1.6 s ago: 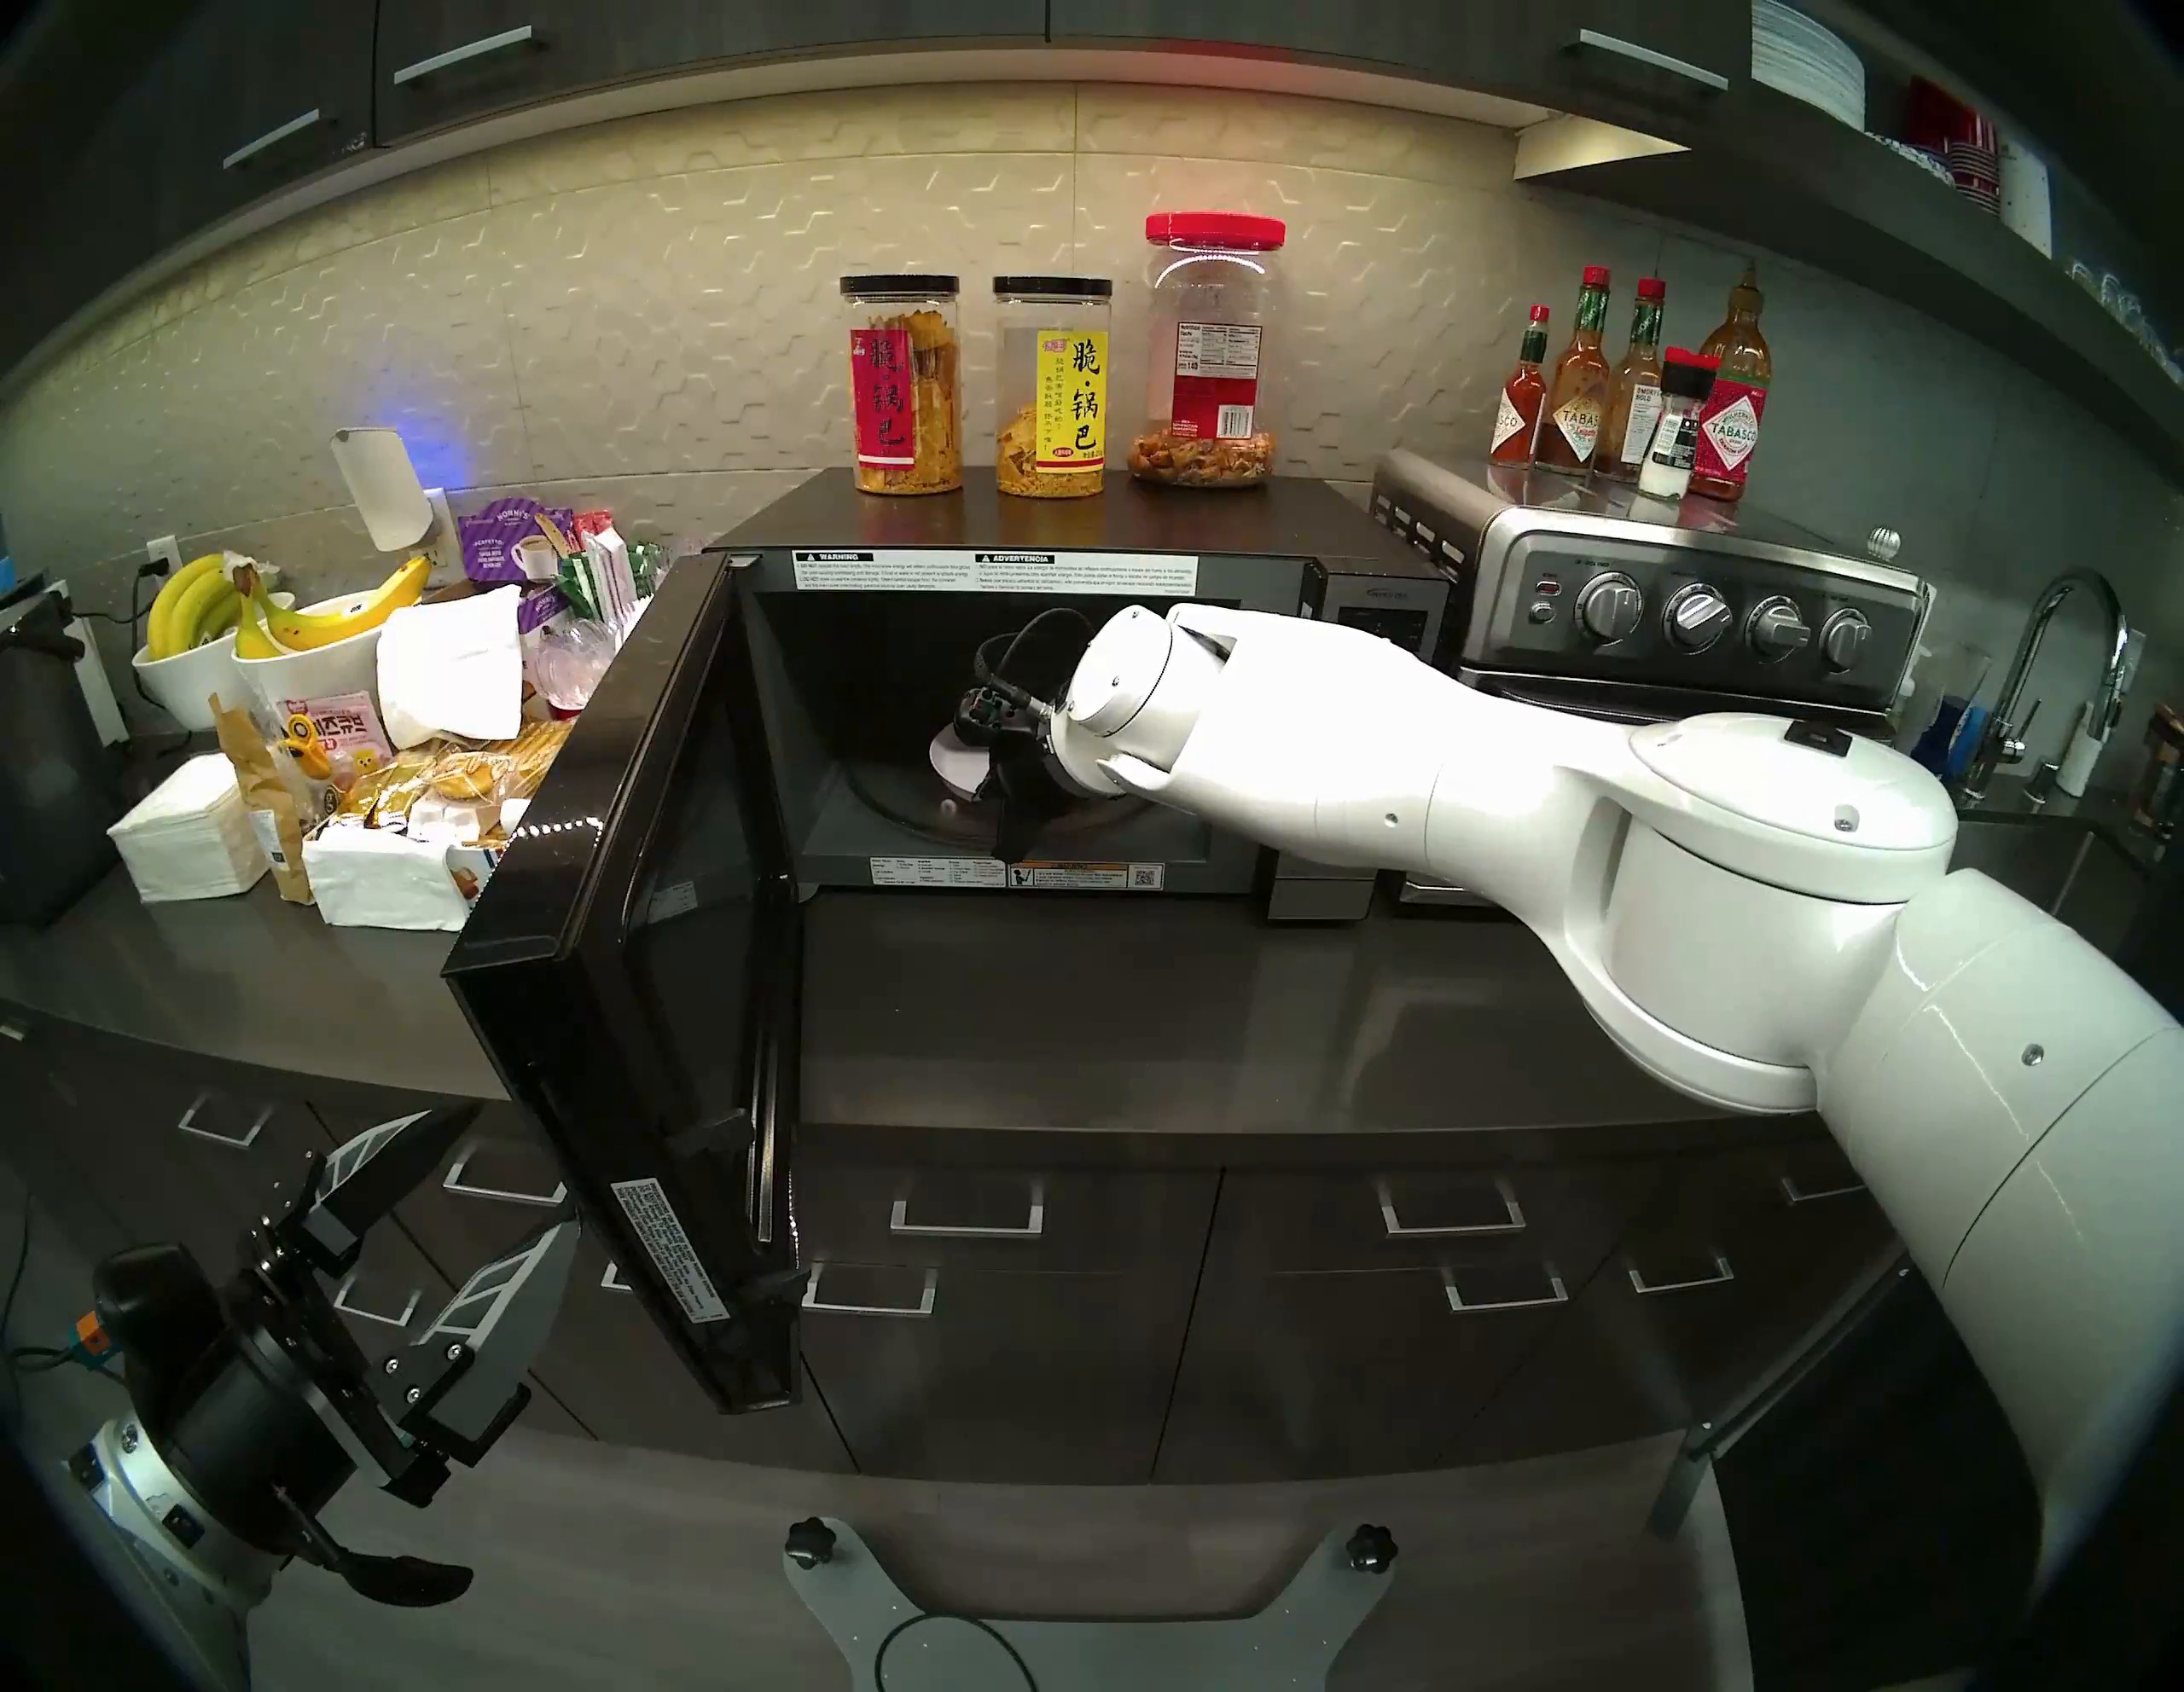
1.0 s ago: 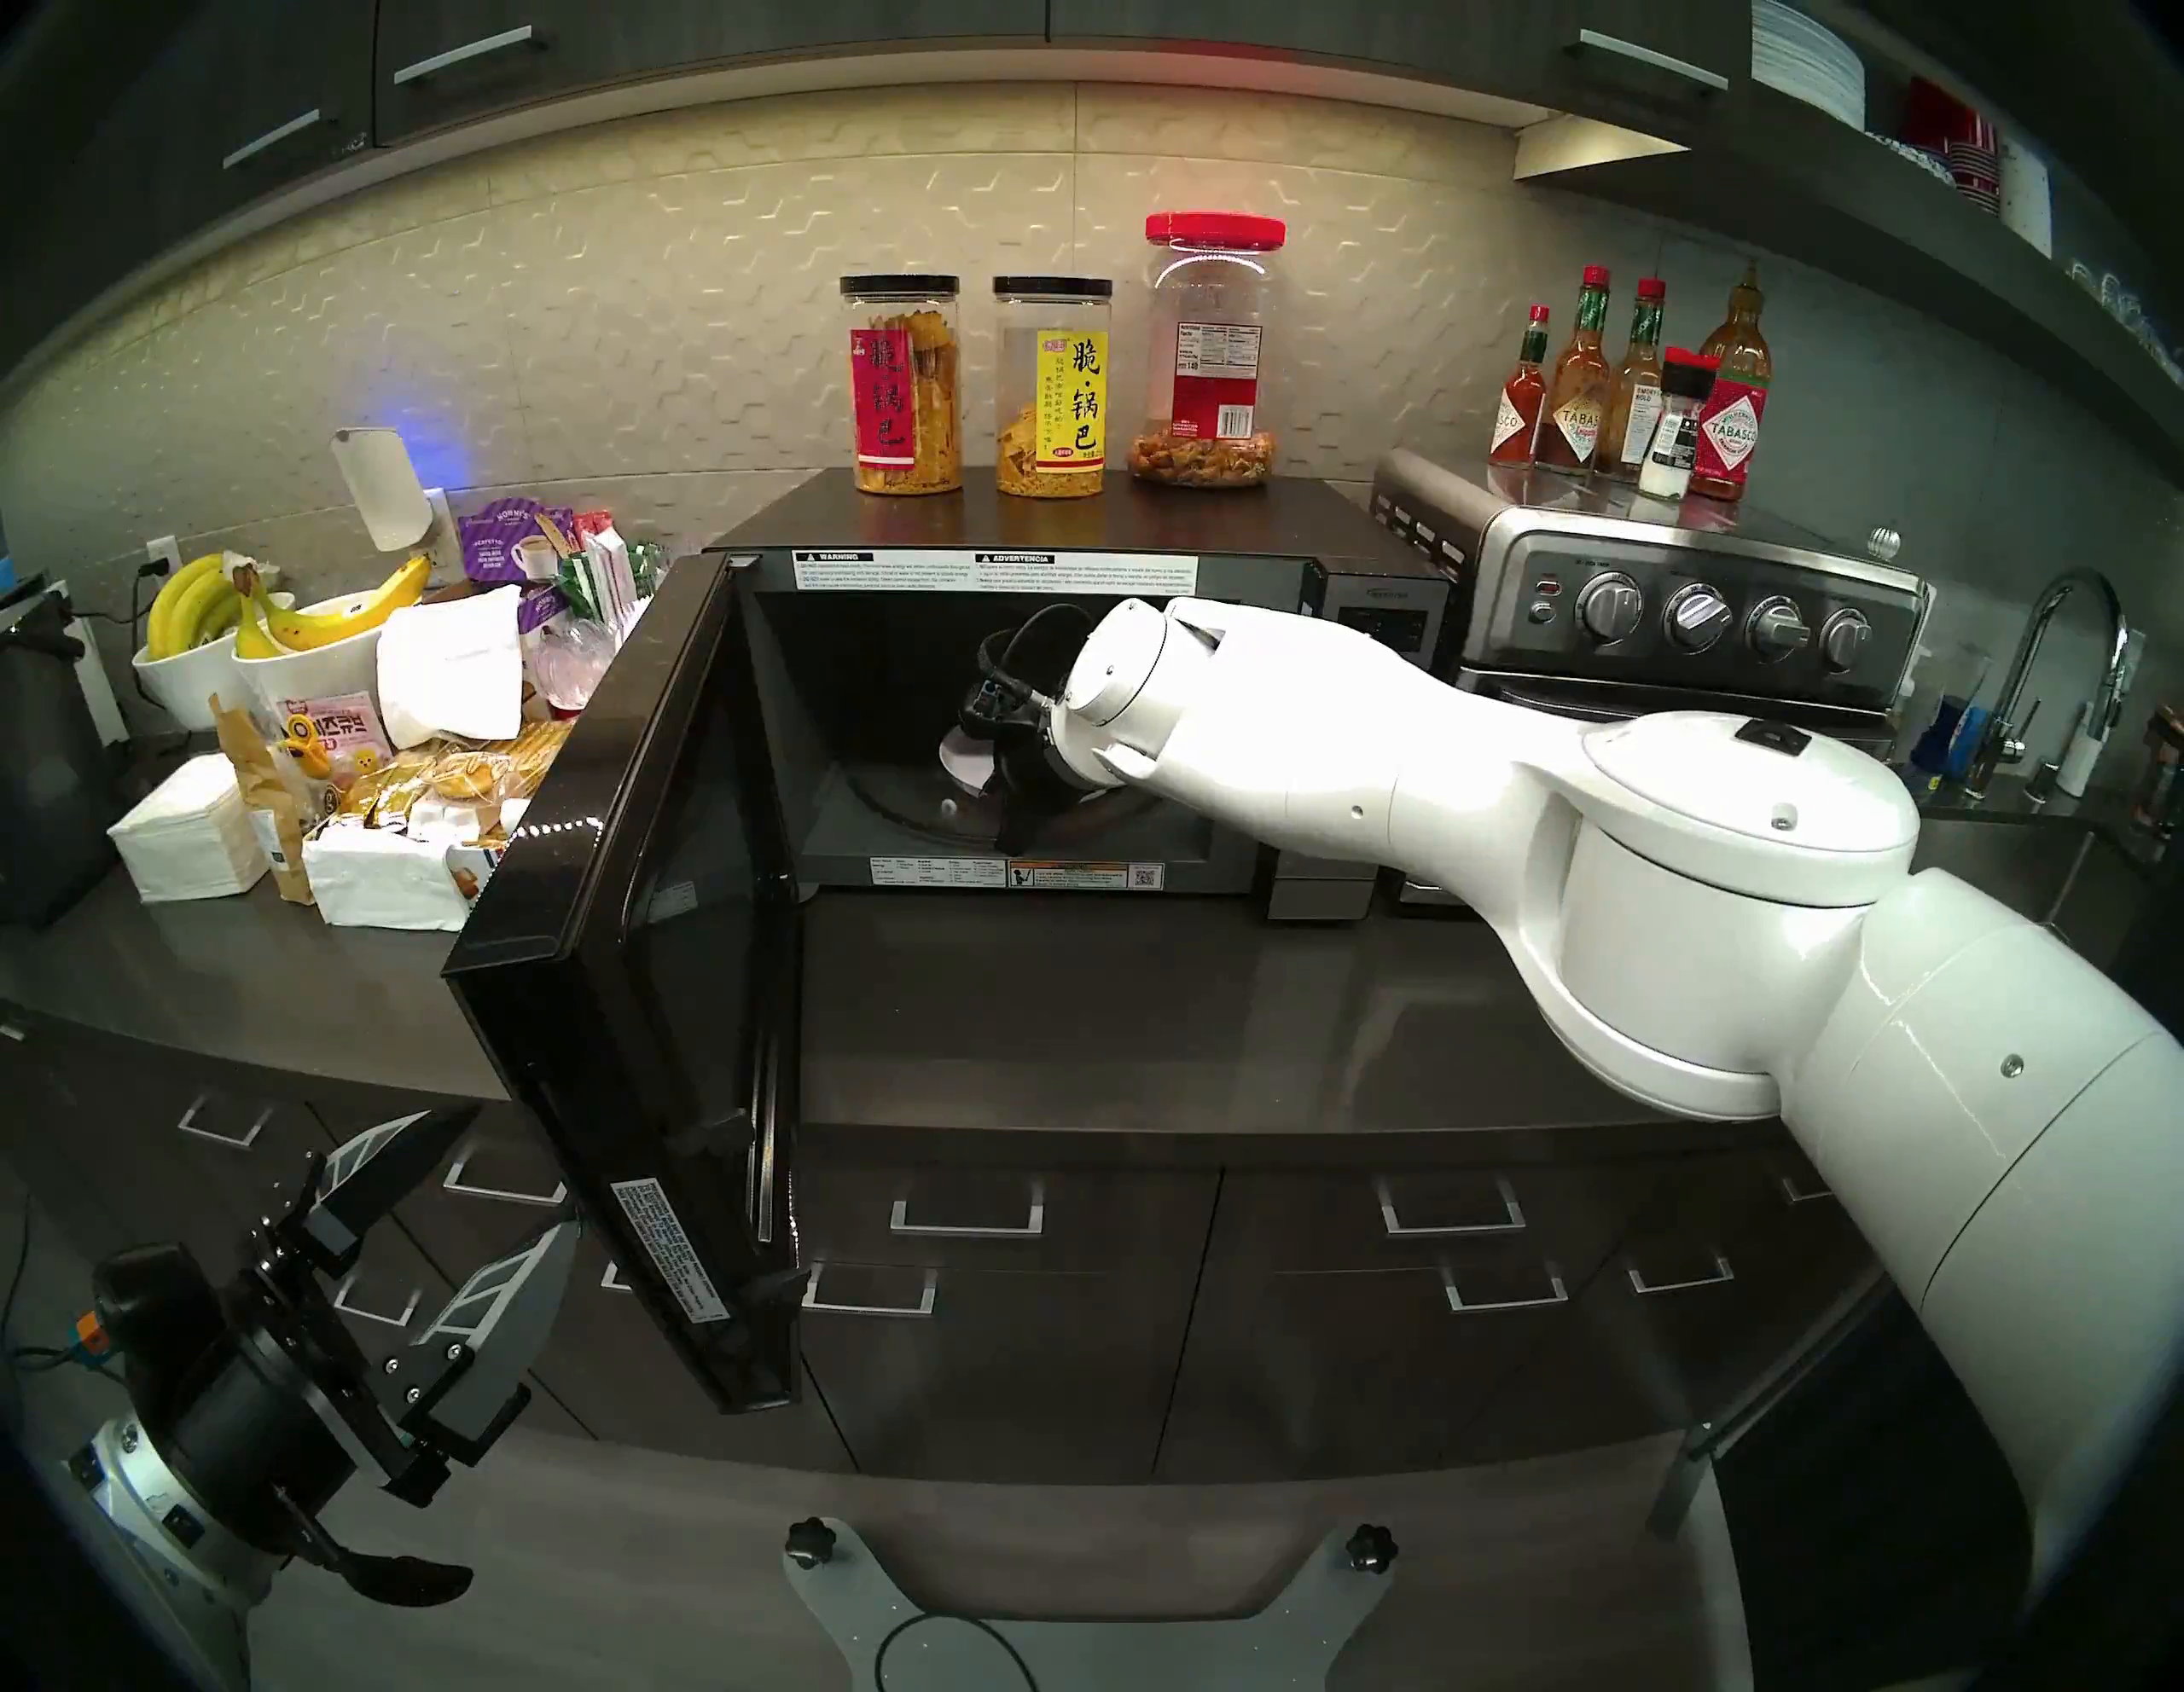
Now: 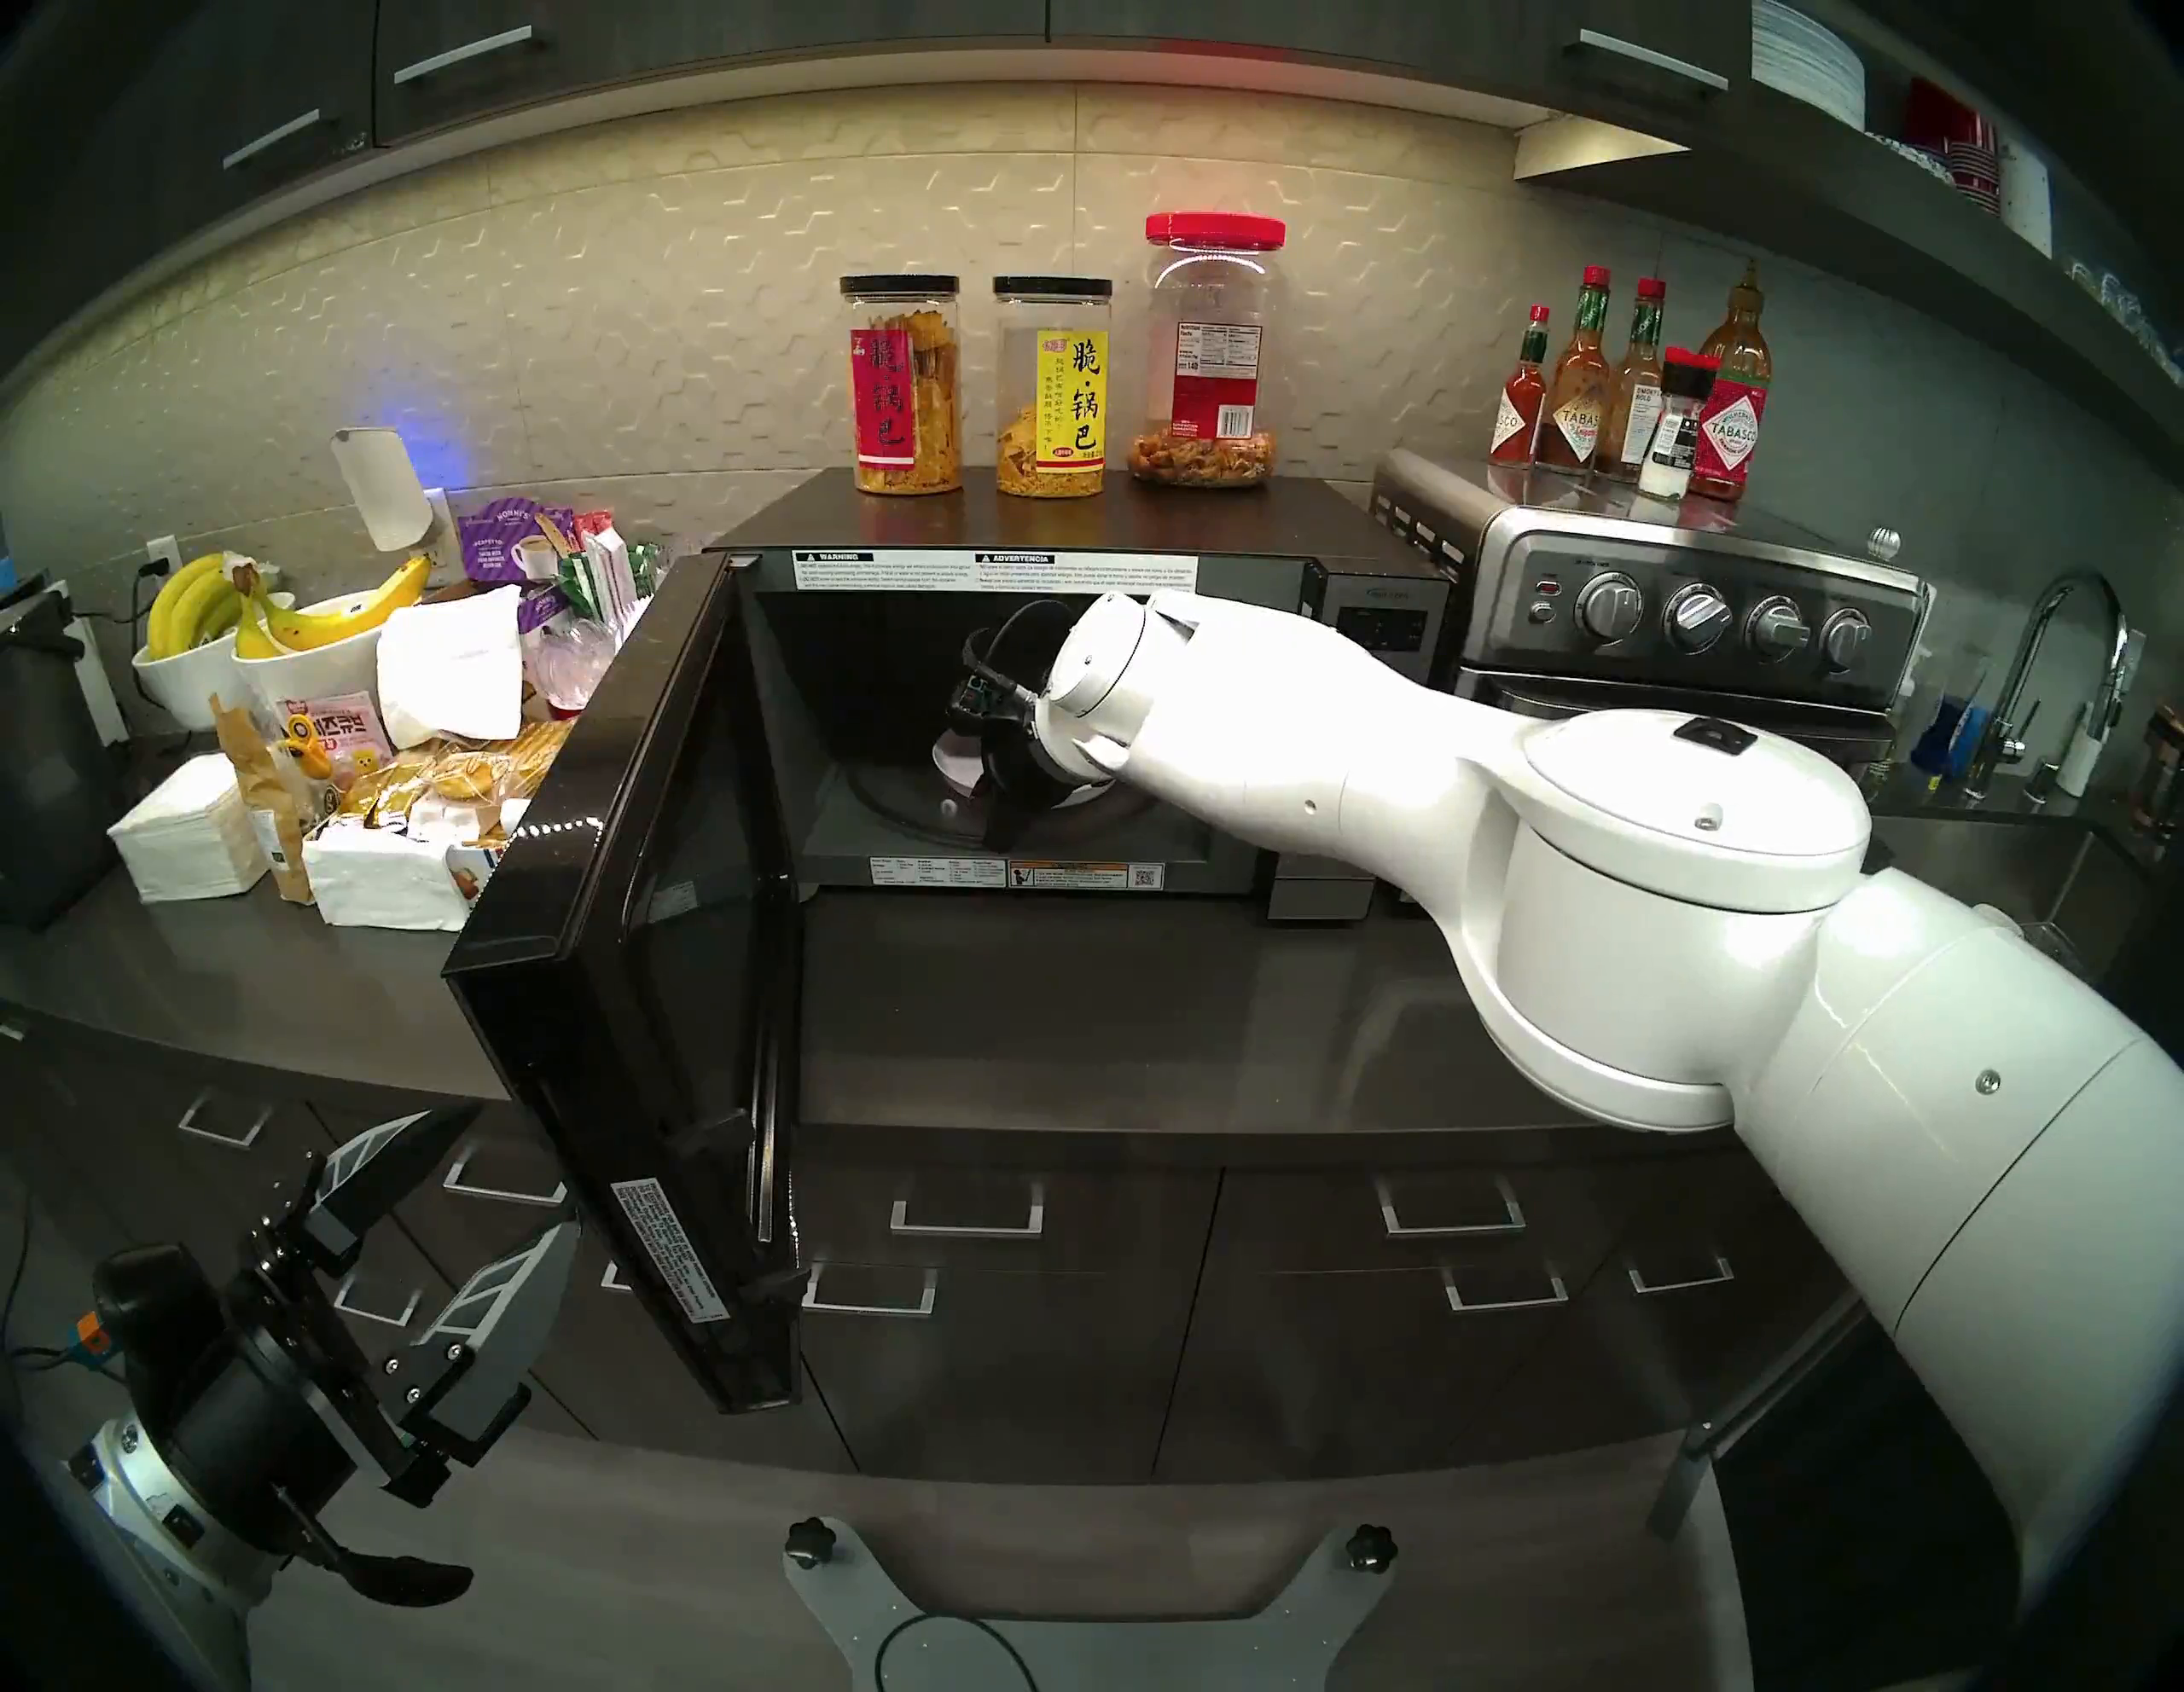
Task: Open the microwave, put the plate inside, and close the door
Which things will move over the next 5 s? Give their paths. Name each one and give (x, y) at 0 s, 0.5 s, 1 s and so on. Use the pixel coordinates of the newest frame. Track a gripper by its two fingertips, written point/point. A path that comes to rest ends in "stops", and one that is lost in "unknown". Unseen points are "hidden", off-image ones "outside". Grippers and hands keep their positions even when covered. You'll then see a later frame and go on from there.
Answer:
robot's right gripper: (980, 793)/(978, 797) (985, 781)/(976, 801) (990, 770)/(974, 809) (982, 763)/(968, 796) (989, 762)/(976, 794) (1007, 760)/(995, 790) (1044, 751)/(1032, 779) (1087, 739)/(1074, 768) (1123, 733)/(1110, 760) (1180, 725)/(1166, 750) (1252, 712)/(1220, 757)

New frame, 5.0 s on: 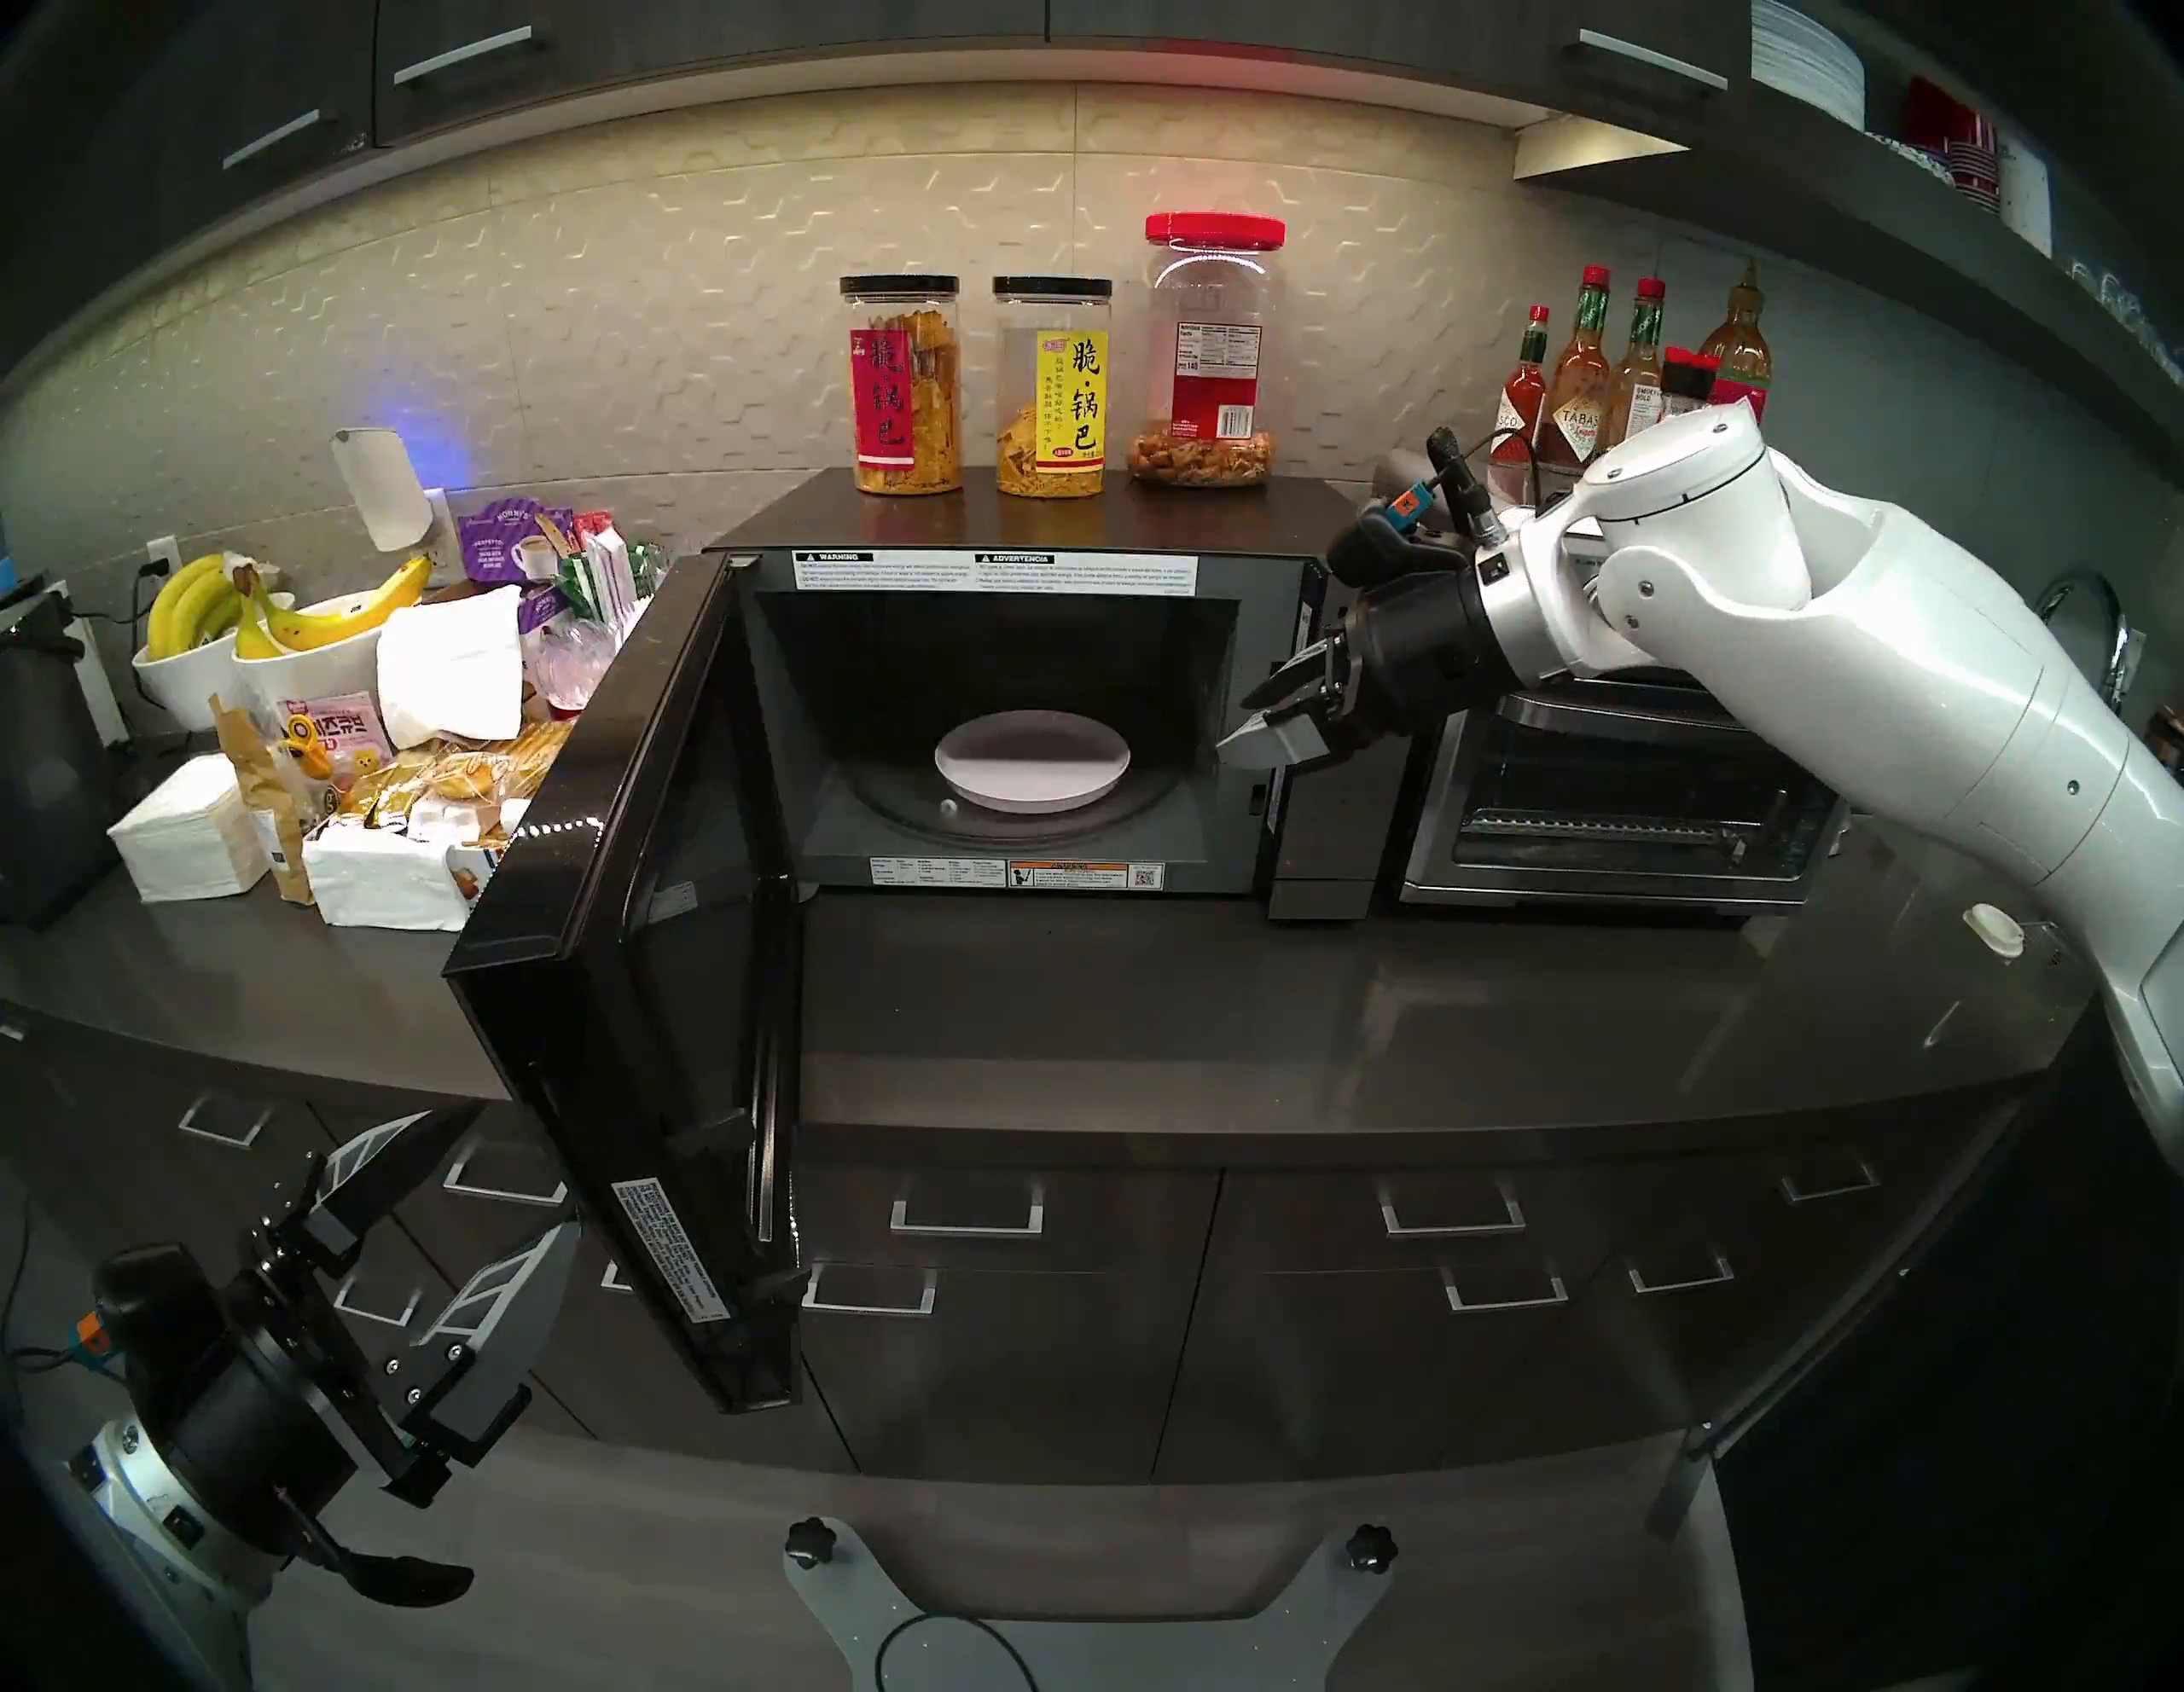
robot's right gripper: (1252, 712)/(1220, 757) (1296, 724)/(1265, 767) (1334, 744)/(1295, 796) (1390, 739)/(1355, 780) (1463, 752)/(1435, 788) (1522, 744)/(1510, 787) (1553, 752)/(1557, 802) stops

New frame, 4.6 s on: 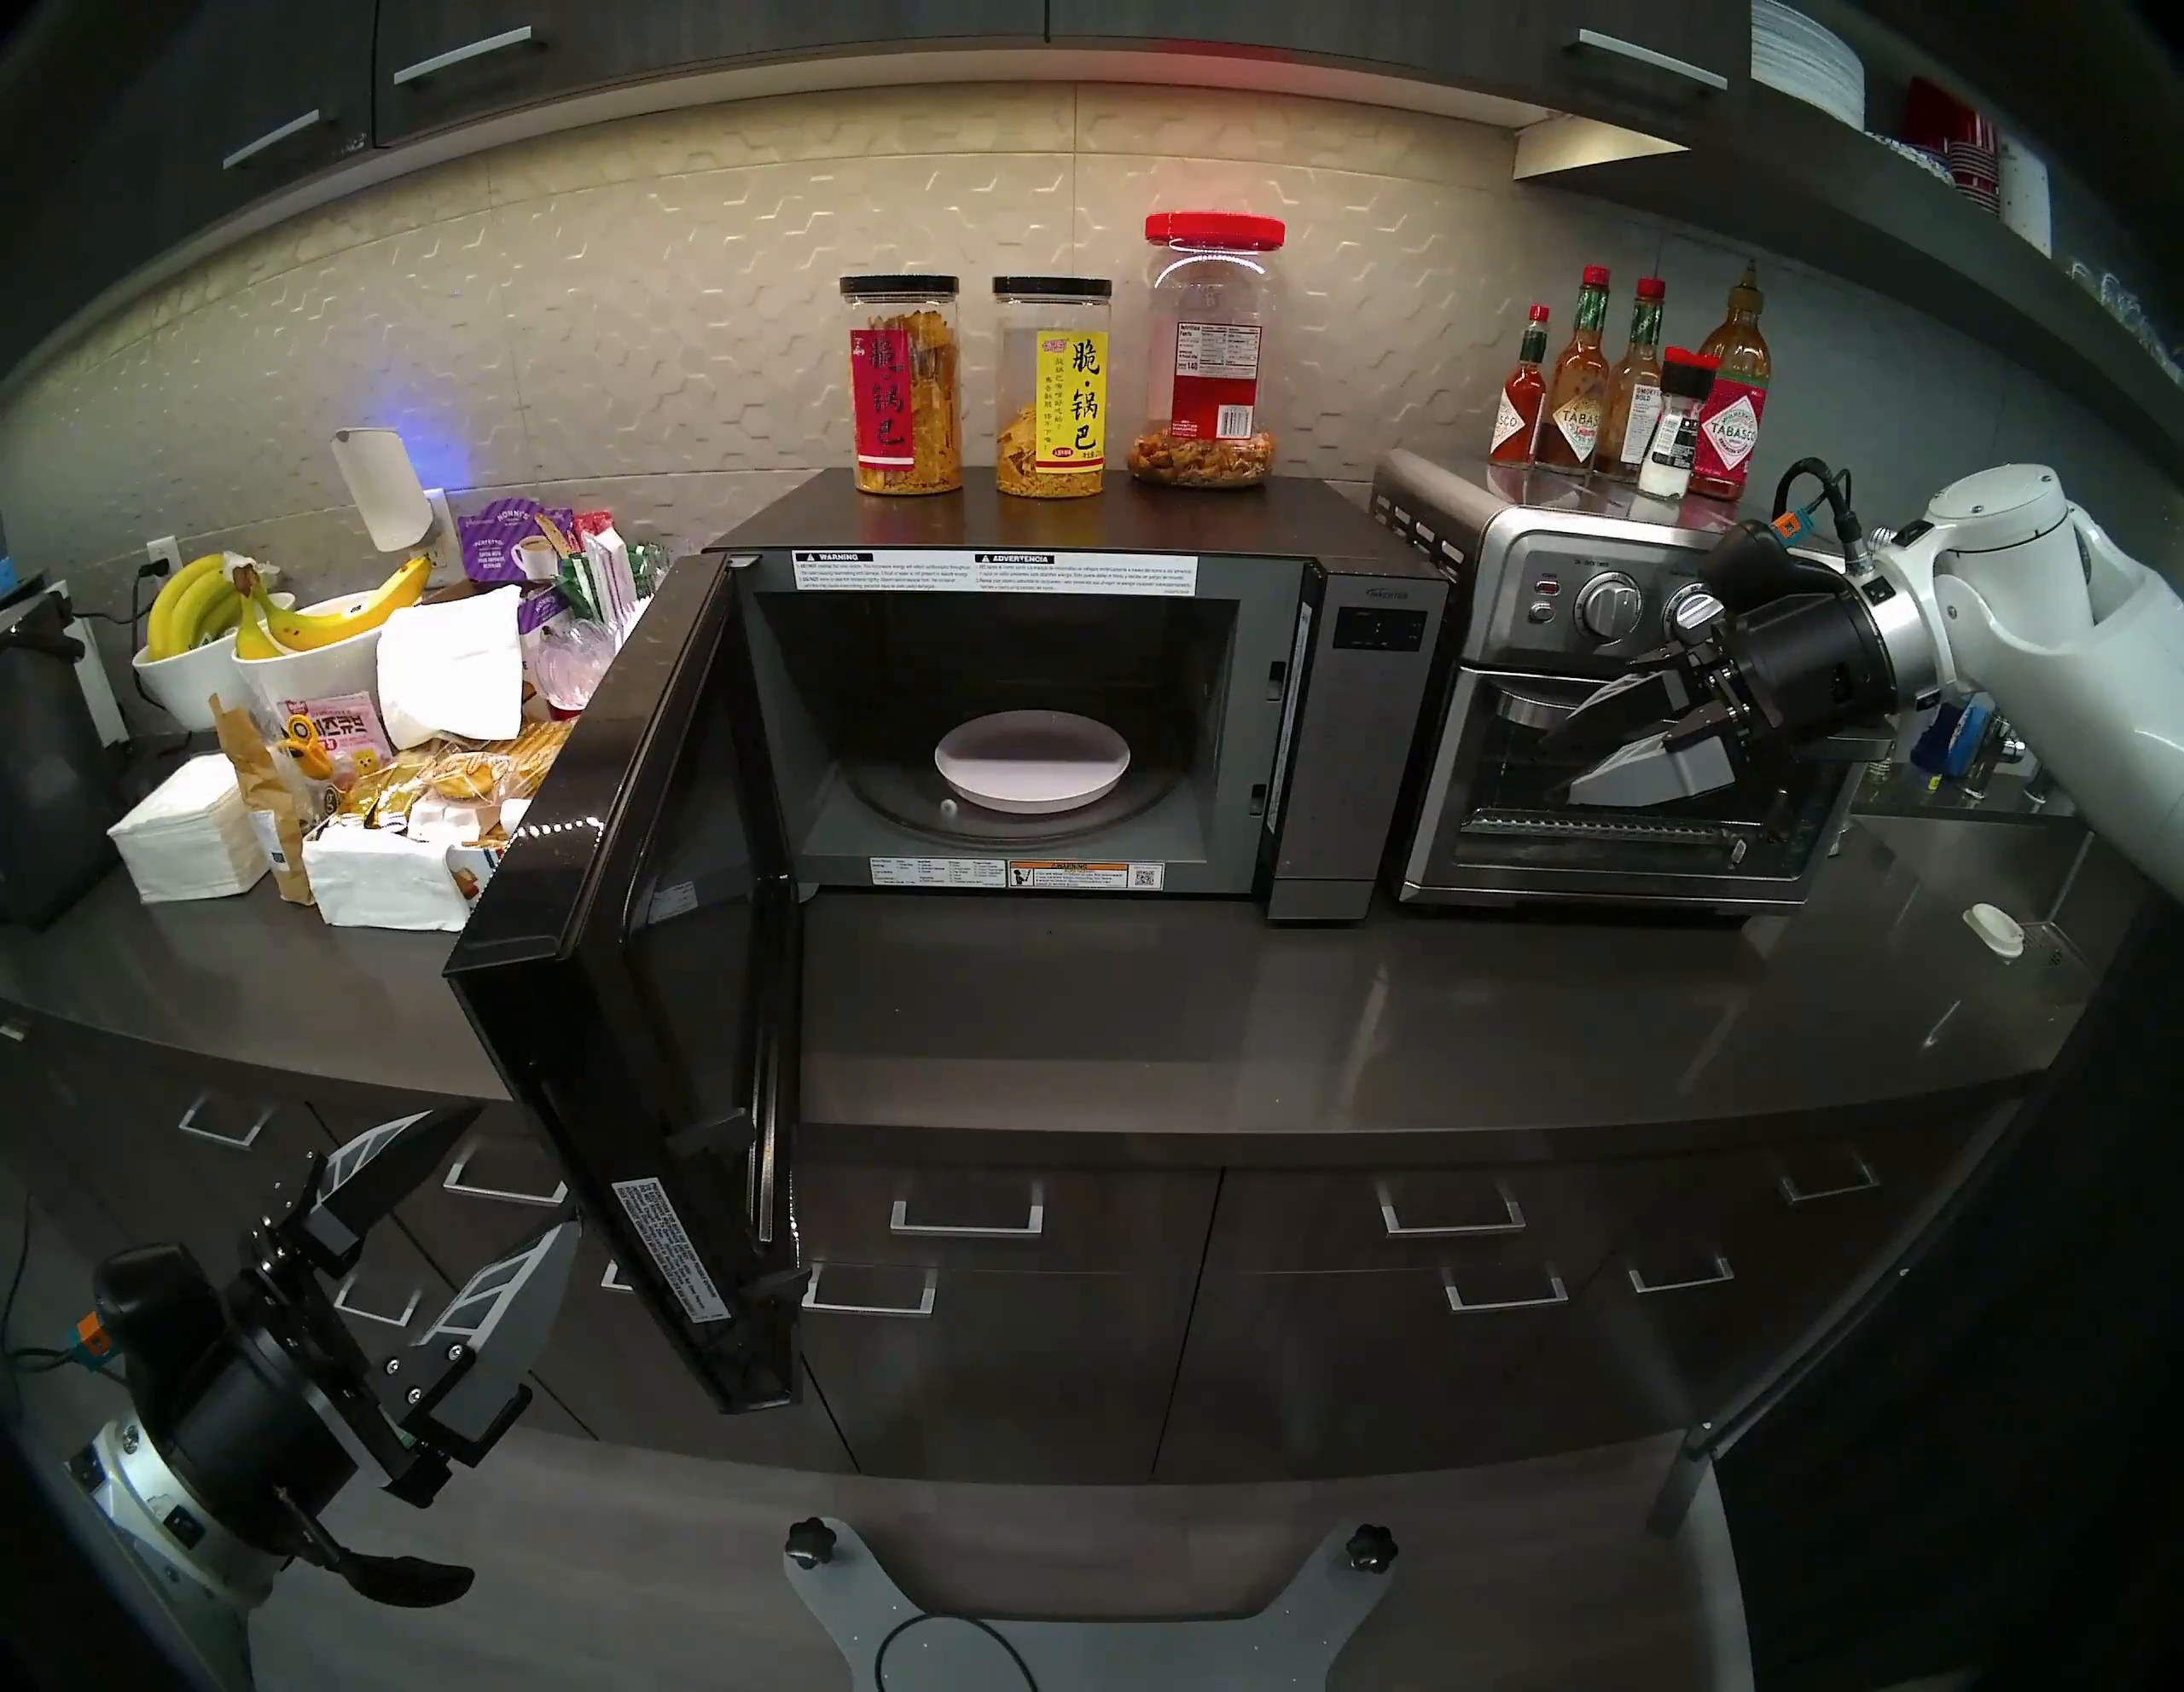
black microwave door: (659, 965) (659, 965) (659, 965) (659, 965) (659, 965) (659, 965) (655, 965) (648, 967) (634, 971) (612, 974) (598, 976)
robot's left gripper: (476, 1114)/(575, 1200) (476, 1114)/(575, 1200) (476, 1114)/(575, 1200) (476, 1114)/(575, 1200) (476, 1114)/(575, 1200) (476, 1114)/(575, 1200) (474, 1115)/(573, 1200) (459, 1118)/(559, 1202) (447, 1121)/(547, 1204) (450, 1136)/(524, 1201) (465, 1164)/(491, 1188)

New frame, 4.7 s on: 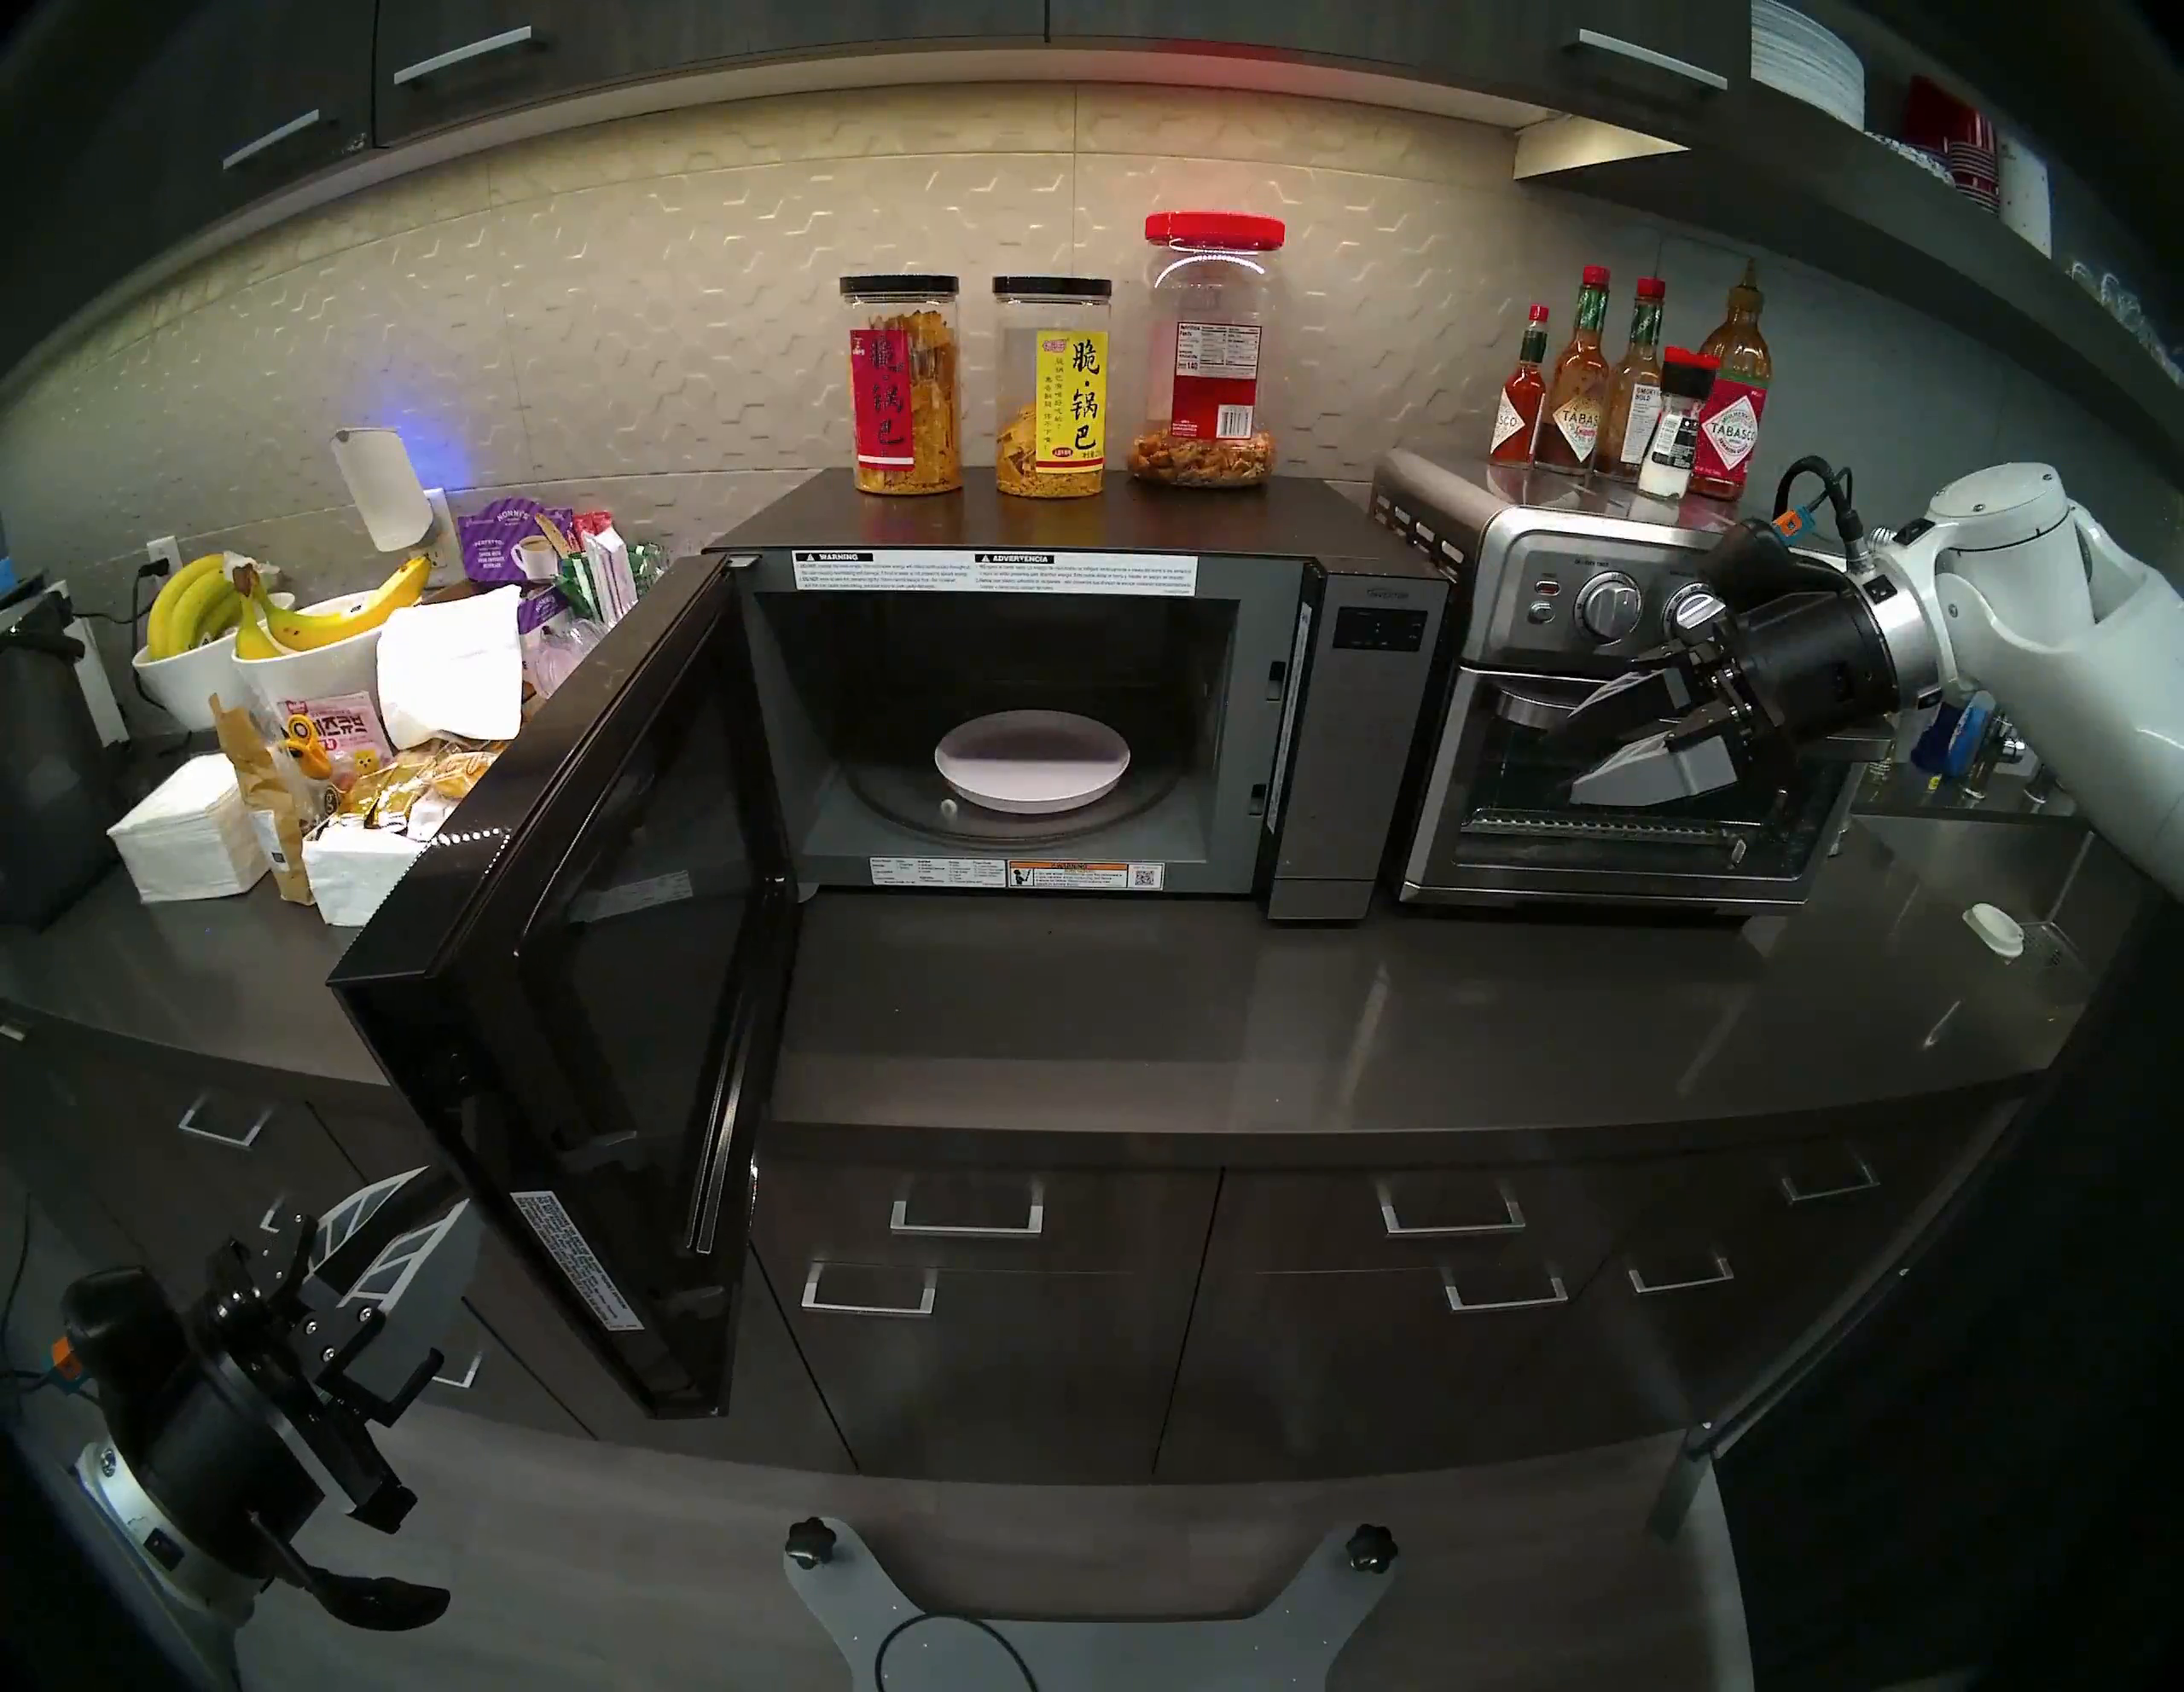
black microwave door: (601, 976) (596, 976) (591, 976) (606, 974) (637, 970) (696, 960) (775, 942) (860, 918) (950, 865) (994, 828) (1010, 808)
robot's left gripper: (453, 1147)/(510, 1197) (470, 1174)/(483, 1185) (472, 1180)/(475, 1182) (486, 1134)/(490, 1136) (549, 1072)/(552, 1075) (619, 1029)/(622, 1032) (721, 1002)/(724, 1005) (832, 970)/(835, 972) (908, 939)/(912, 942) (950, 906)/(953, 909) (991, 892)/(995, 895)

